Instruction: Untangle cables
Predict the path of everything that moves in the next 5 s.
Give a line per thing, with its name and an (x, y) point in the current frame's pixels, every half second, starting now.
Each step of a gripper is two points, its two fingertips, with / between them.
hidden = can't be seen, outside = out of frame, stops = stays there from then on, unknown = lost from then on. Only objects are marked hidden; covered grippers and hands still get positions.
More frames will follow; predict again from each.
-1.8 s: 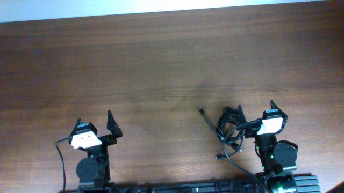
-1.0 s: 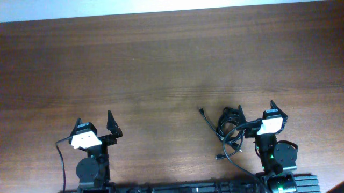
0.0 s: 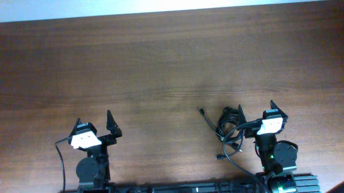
robot's left gripper: (81, 119)/(108, 111) (81, 120)/(109, 113) (78, 113)/(108, 106) (90, 99)/(119, 98) (100, 98)/(128, 101) (101, 100)/(129, 103) (101, 94)/(128, 97) (108, 82)/(134, 86) (117, 82)/(141, 86) (126, 82)/(148, 86) (125, 85)/(146, 88)
robot's right gripper: (240, 105)/(269, 101) (240, 105)/(269, 101) (240, 105)/(269, 101) (240, 105)/(269, 101) (240, 105)/(269, 101) (240, 105)/(269, 101) (240, 105)/(269, 101) (240, 105)/(269, 101) (240, 105)/(269, 101) (237, 104)/(266, 97) (243, 94)/(273, 89)

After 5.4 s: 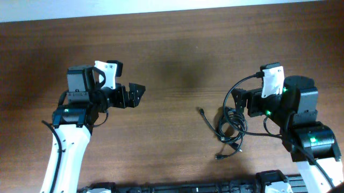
tangled black cables: (229, 130) (229, 130) (229, 130) (228, 129) (226, 127) (217, 121) (196, 110) (182, 102) (176, 100) (172, 100) (168, 96)
robot's left gripper: (122, 86)/(144, 88) (120, 85)/(143, 87) (120, 84)/(143, 86) (120, 83)/(143, 85) (120, 83)/(143, 85) (120, 84)/(143, 86) (151, 86)/(170, 104) (156, 81)/(175, 97) (153, 79)/(173, 91) (167, 86)/(170, 88) (166, 85)/(167, 86)
robot's right gripper: (232, 90)/(260, 84) (233, 110)/(259, 106) (228, 119)/(247, 113) (228, 121)/(244, 115) (234, 129)/(244, 124) (234, 118)/(234, 118) (210, 102)/(210, 102) (186, 100)/(186, 100) (186, 100)/(186, 100) (180, 98)/(180, 98) (181, 115)/(188, 86)

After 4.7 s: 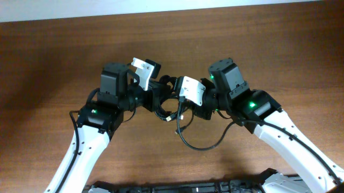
tangled black cables: (170, 100) (167, 94) (166, 89) (165, 83) (165, 82) (165, 84) (166, 82) (169, 84) (172, 89) (176, 88) (181, 84)
robot's left gripper: (168, 87)/(169, 87) (167, 83)/(168, 84) (162, 78)/(163, 79) (163, 69)/(163, 70) (165, 76)/(166, 78) (165, 78)/(166, 80) (167, 76)/(168, 78) (170, 80)/(170, 83) (174, 91)/(173, 94) (171, 76)/(172, 78) (183, 75)/(183, 77)
robot's right gripper: (179, 102)/(181, 95) (186, 99)/(203, 75) (188, 85)/(211, 68) (187, 88)/(209, 69) (185, 79)/(210, 62) (186, 84)/(210, 66) (184, 86)/(206, 66) (183, 77)/(207, 56) (189, 59)/(218, 41) (207, 74)/(237, 65) (203, 84)/(231, 69)

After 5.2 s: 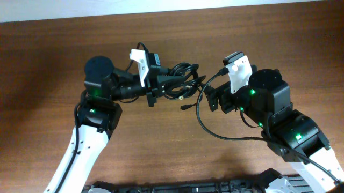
tangled black cables: (183, 82) (186, 87) (185, 75) (186, 58) (187, 51) (190, 48) (194, 45) (197, 44) (200, 47) (200, 49) (198, 65)
robot's left gripper: (185, 76)/(185, 78) (195, 83)/(196, 85) (184, 65)/(185, 66) (182, 45)/(183, 46) (183, 41)/(184, 42) (183, 37)/(184, 38) (187, 34)/(188, 35) (197, 39)/(198, 40) (203, 45)/(204, 46) (195, 41)/(196, 42) (211, 83)/(212, 85)
robot's right gripper: (202, 84)/(230, 69) (201, 87)/(228, 70) (202, 86)/(229, 71) (191, 73)/(217, 66) (218, 71)/(246, 79) (211, 68)/(237, 74) (202, 70)/(227, 74) (197, 69)/(222, 73) (229, 73)/(258, 84) (239, 74)/(269, 86) (230, 79)/(262, 81)

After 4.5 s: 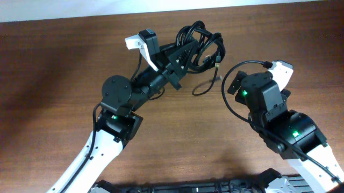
tangled black cables: (200, 49) (198, 65) (196, 81) (190, 72) (190, 69) (190, 66) (199, 65) (211, 64) (205, 64) (198, 66) (202, 76)
robot's left gripper: (195, 41)/(196, 42) (211, 83)/(212, 85) (201, 87)/(202, 90) (190, 65)/(191, 66) (191, 63)/(192, 65) (190, 62)/(191, 63) (195, 63)/(196, 65) (197, 65)/(198, 67) (199, 87)/(199, 89) (190, 58)/(190, 59) (198, 74)/(198, 76)
robot's right gripper: (239, 74)/(269, 86) (230, 79)/(262, 81) (219, 83)/(251, 76) (210, 92)/(239, 78) (212, 70)/(244, 60) (208, 59)/(241, 48) (213, 48)/(248, 38) (252, 41)/(294, 43) (278, 40)/(320, 51) (242, 73)/(279, 70) (232, 66)/(269, 58)

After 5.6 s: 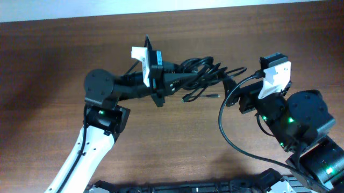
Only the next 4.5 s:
tangled black cables: (202, 75) (207, 81) (217, 77) (205, 75) (196, 72) (193, 67) (194, 74) (198, 68) (203, 65) (208, 74)
robot's left gripper: (197, 73)/(197, 74) (198, 86)/(198, 87) (185, 76)/(185, 77) (181, 88)/(181, 89) (176, 68)/(177, 70) (179, 71)/(179, 73) (180, 76)/(180, 78) (175, 63)/(176, 64) (175, 63)/(176, 64) (177, 78)/(177, 80)
robot's right gripper: (223, 72)/(258, 59) (249, 48)/(291, 45) (293, 42)/(336, 59) (263, 38)/(306, 42) (217, 65)/(251, 57) (215, 60)/(231, 64) (217, 60)/(217, 60) (221, 60)/(221, 60) (233, 40)/(233, 40) (265, 31)/(266, 31)

